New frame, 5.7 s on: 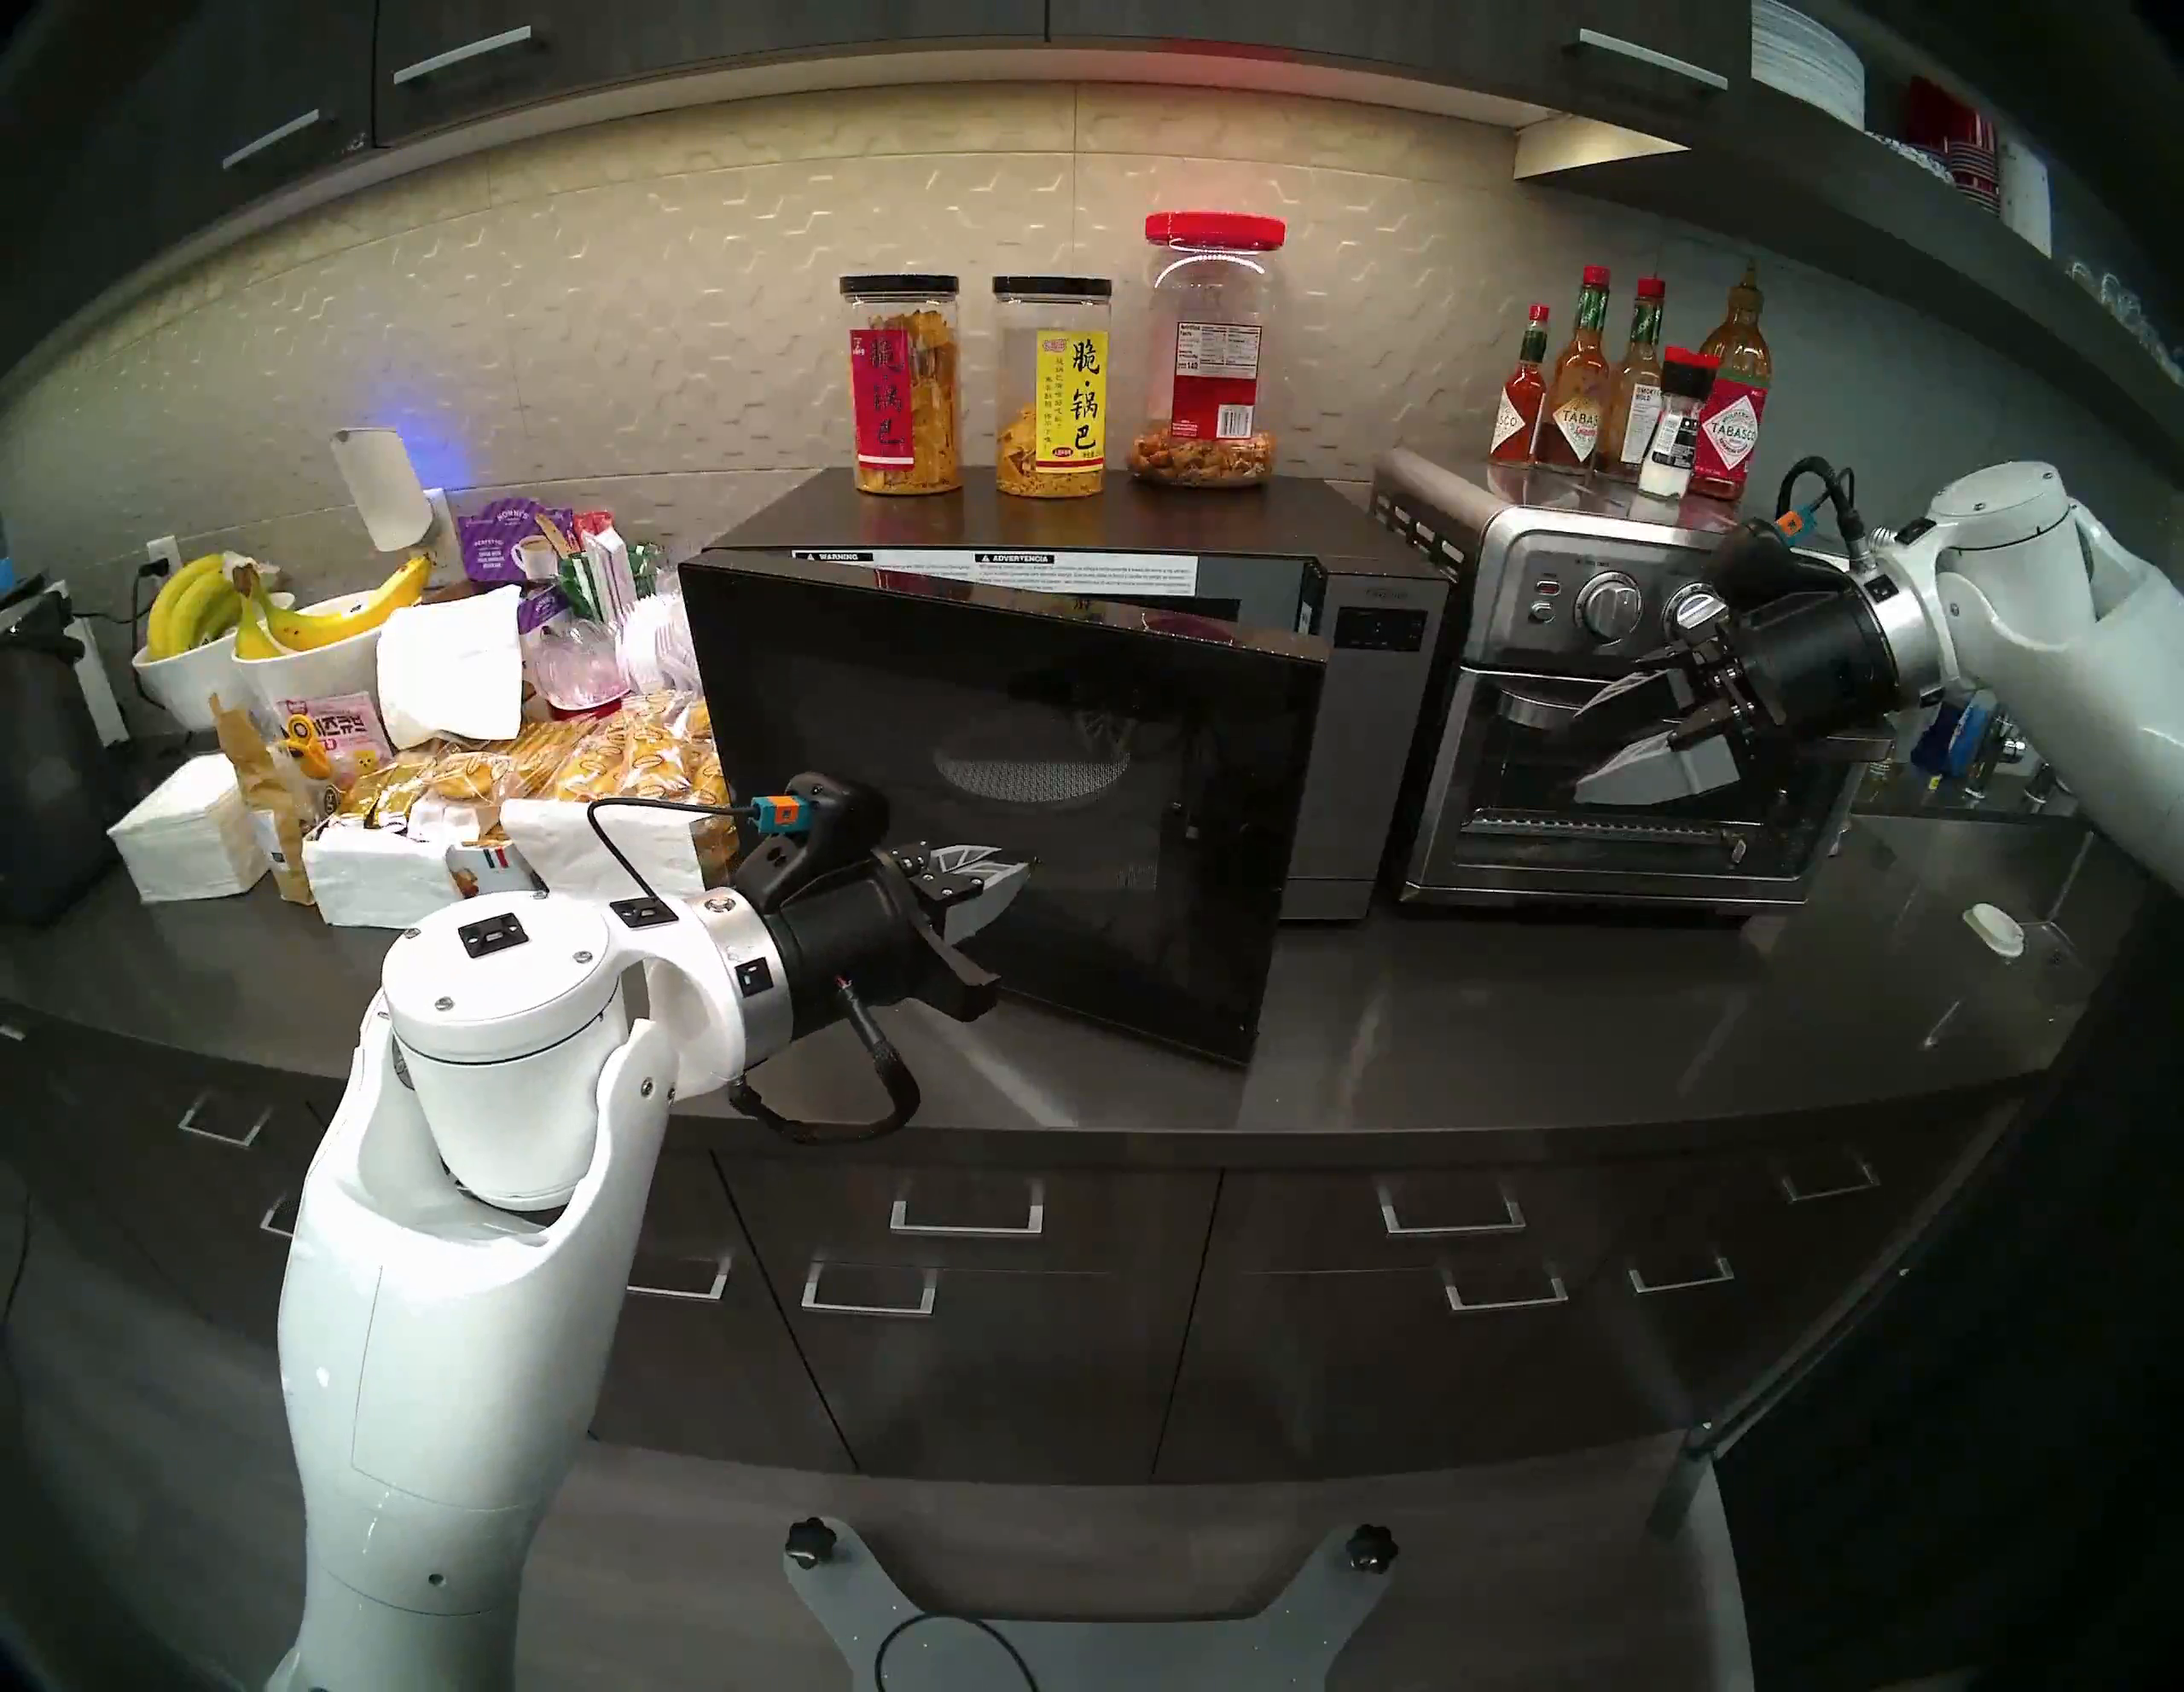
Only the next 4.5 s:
black microwave door: (1017, 791) (1017, 791) (1016, 783) (1013, 762) (1011, 749) stops
robot's left gripper: (1026, 864)/(1029, 866) (1050, 854)/(1053, 856) (1058, 839)/(1061, 841) (1056, 820)/(1059, 822) (1023, 806)/(1026, 808) (997, 792)/(1000, 794) (987, 776)/(990, 778) (1009, 776)/(1012, 777) (1011, 773)/(1014, 775) (1025, 756)/(1028, 757)

